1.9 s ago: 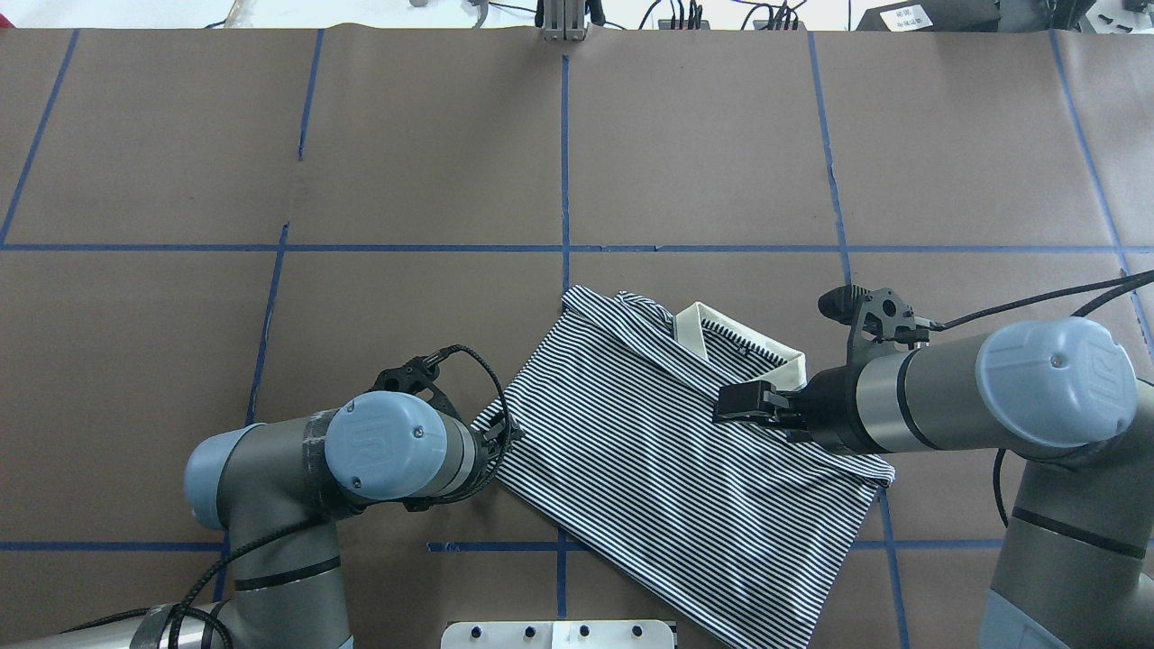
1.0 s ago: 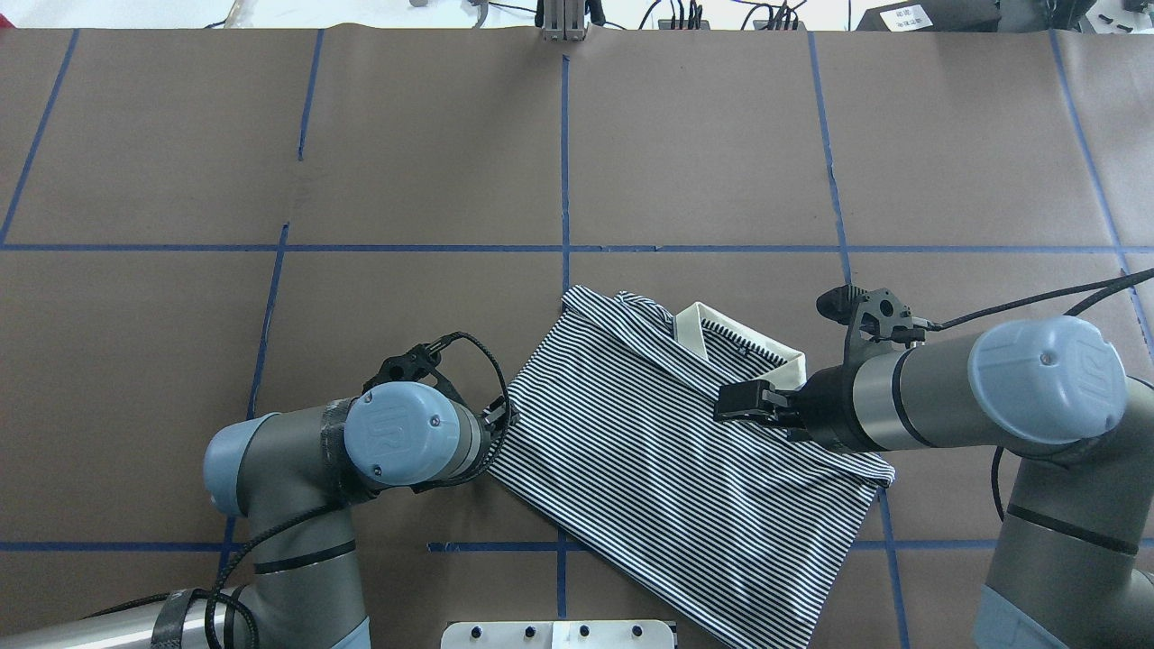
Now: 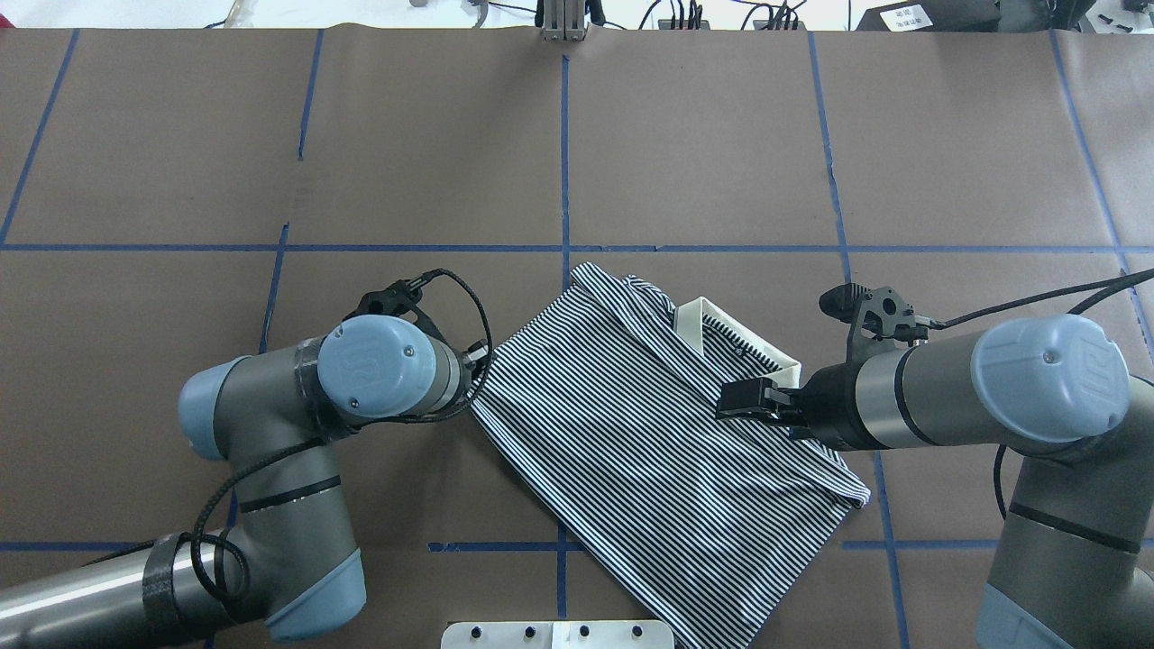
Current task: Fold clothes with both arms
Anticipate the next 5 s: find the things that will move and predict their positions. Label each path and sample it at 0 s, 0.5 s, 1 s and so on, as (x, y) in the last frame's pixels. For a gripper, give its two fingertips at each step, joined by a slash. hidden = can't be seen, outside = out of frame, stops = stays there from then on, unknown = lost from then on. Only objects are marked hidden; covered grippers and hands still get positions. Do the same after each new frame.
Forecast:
striped shirt with cream collar: (667, 443) (630, 412) (583, 349) (552, 308) stops
robot's left gripper: (460, 384)/(462, 383) (456, 255)/(457, 254) (477, 162)/(478, 161) (470, 138)/(472, 137) (434, 124)/(475, 103) (387, 151)/(449, 123) (364, 172)/(431, 144) (356, 179)/(423, 151) stops
robot's right gripper: (719, 411)/(786, 429) (722, 406)/(789, 425) (725, 402)/(792, 421) (728, 395)/(794, 415) (725, 388)/(791, 408) (699, 383)/(769, 392) (618, 395)/(689, 390) (597, 443)/(658, 432) (621, 458)/(658, 448) (637, 457)/(659, 451) (636, 453)/(652, 449)

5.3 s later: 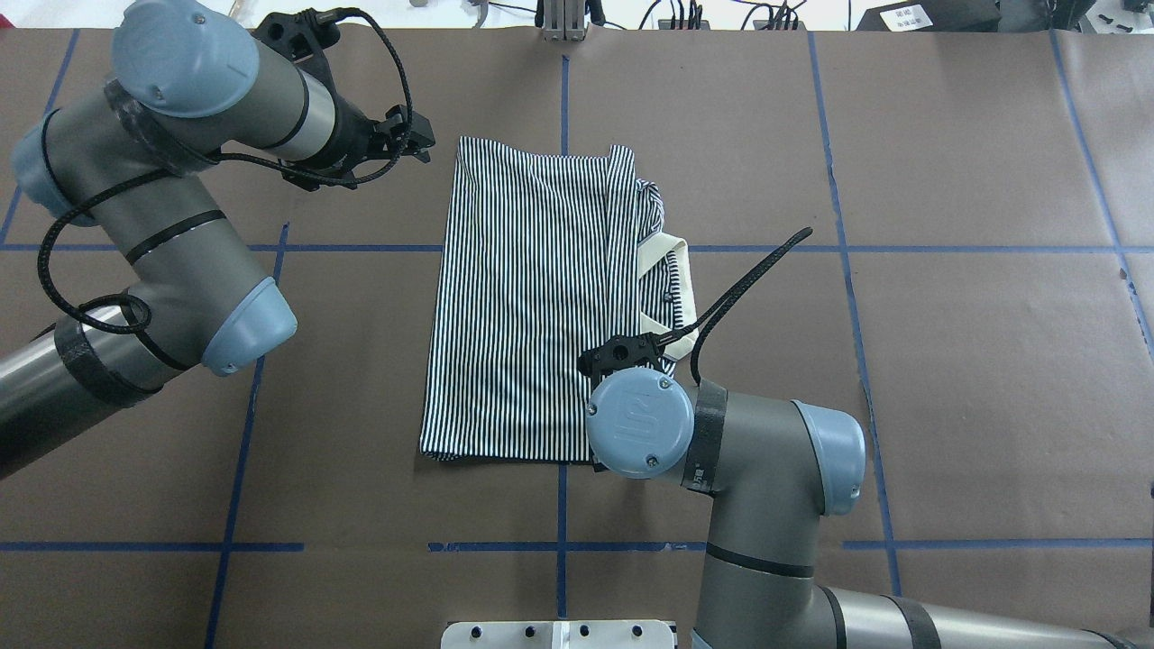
robot's right gripper: (645, 452)/(653, 450) (672, 453)/(674, 453) (703, 474)/(705, 473) (686, 452)/(724, 446) (631, 338)/(700, 326) (614, 313)/(678, 300) (640, 328)/(702, 314) (645, 332)/(708, 316) (662, 319)/(724, 302) (725, 281)/(789, 261) (680, 228)/(744, 207)

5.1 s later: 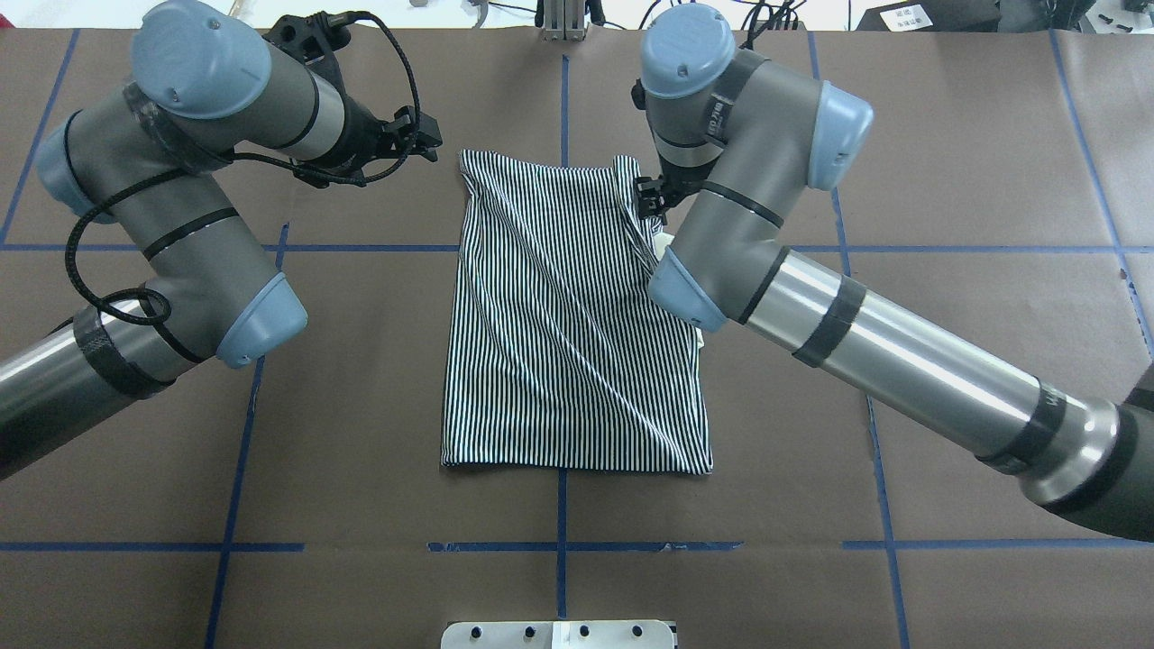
robot's left gripper: (365, 178)/(430, 156) (363, 180)/(428, 158) (363, 180)/(428, 158) (363, 180)/(428, 158) (365, 179)/(430, 157) (368, 178)/(433, 156) (368, 178)/(433, 156) (364, 264)/(427, 235) (430, 415)/(491, 378) (449, 440)/(506, 401) (434, 463)/(490, 427)
robot's right gripper: (669, 223)/(732, 202) (609, 224)/(668, 205) (615, 242)/(674, 223) (629, 249)/(688, 230) (649, 240)/(707, 220) (734, 199)/(793, 176) (685, 149)/(748, 128) (641, 150)/(709, 138) (650, 166)/(719, 161) stops

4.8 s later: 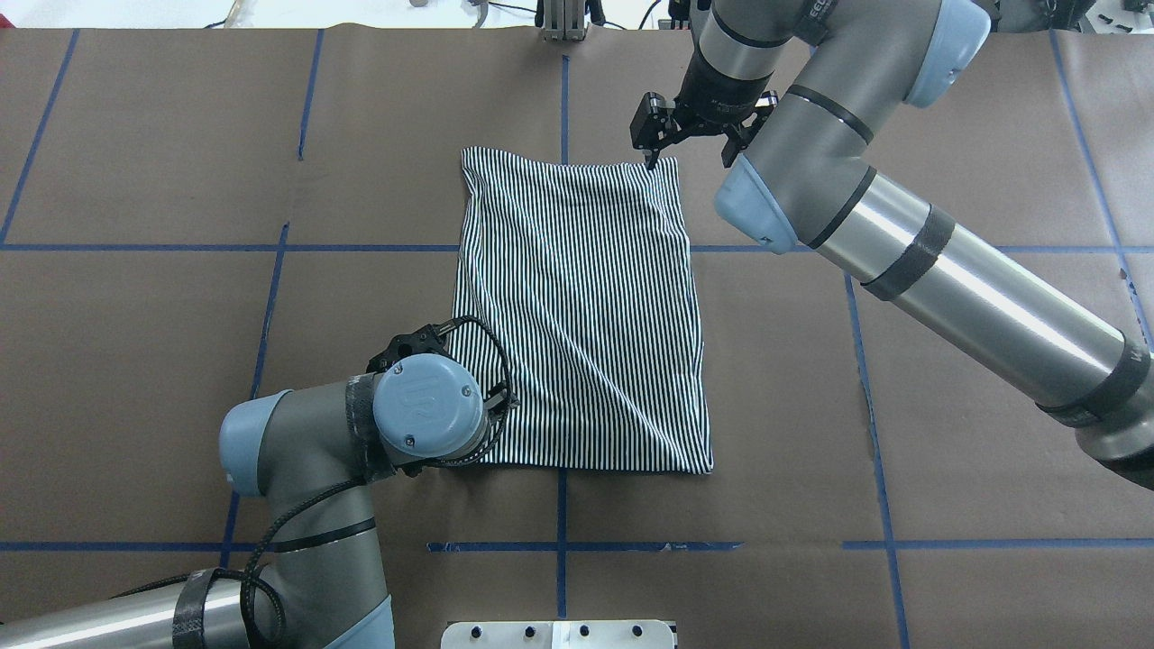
robot's left gripper: (438, 451)/(494, 414) (435, 468)/(487, 435) (442, 465)/(484, 438) (446, 462)/(482, 439) (463, 450)/(465, 448) stops
robot's right gripper: (651, 166)/(721, 163) (655, 165)/(724, 163) (658, 159)/(727, 160) (659, 159)/(728, 160) (661, 160)/(730, 161) (664, 186)/(734, 193) (630, 307)/(696, 340) (593, 405)/(646, 455) (604, 427)/(651, 479) (614, 434)/(661, 485) (615, 436)/(659, 485)

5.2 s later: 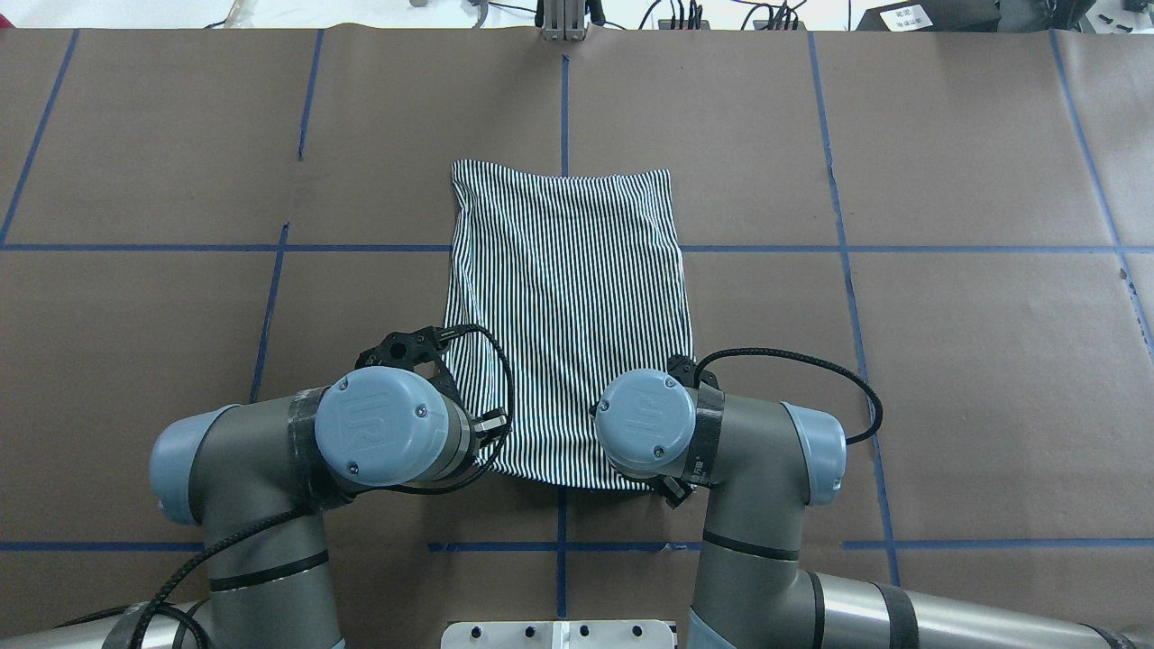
striped shirt with cream collar: (570, 330) (569, 332) (568, 334) (565, 337) (558, 340) (551, 343) (545, 342) (540, 338) (538, 331) (540, 322) (541, 321)
robot's left gripper: (464, 447)/(467, 446) (464, 448)/(467, 447) (464, 446)/(467, 445) (475, 471)/(479, 470) (482, 540)/(485, 539) (462, 456)/(466, 454) (450, 369)/(453, 368) (459, 350)/(461, 348) (446, 310)/(449, 308) (369, 179)/(410, 155) (354, 171)/(410, 139)
robot's right gripper: (618, 440)/(656, 482) (620, 451)/(638, 471) (624, 457)/(627, 460) (628, 458)/(631, 461) (639, 481)/(643, 484) (625, 419)/(629, 422) (601, 307)/(604, 310) (585, 279)/(588, 282) (581, 256)/(588, 261) (570, 134)/(610, 164) (564, 129)/(622, 161)

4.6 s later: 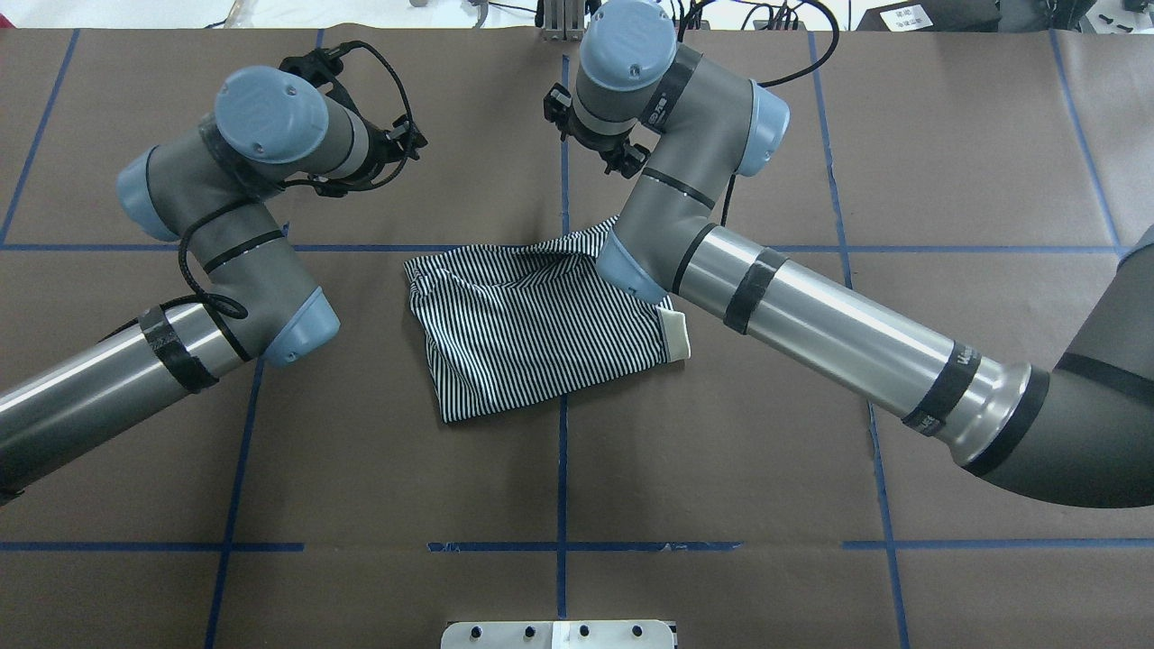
robot's left gripper: (360, 174)/(410, 146) (343, 160)/(399, 127) (236, 110)/(296, 78) (182, 94)/(243, 64) (180, 92)/(242, 62) (182, 90)/(243, 60) (131, 78)/(196, 56) outside outside outside outside
robot's right gripper: (572, 121)/(619, 154) (560, 144)/(621, 172) (541, 243)/(606, 248) (549, 273)/(612, 265) (585, 237)/(644, 222) (637, 166)/(696, 145) (714, 113)/(778, 98) (977, 111)/(1049, 91) outside outside outside

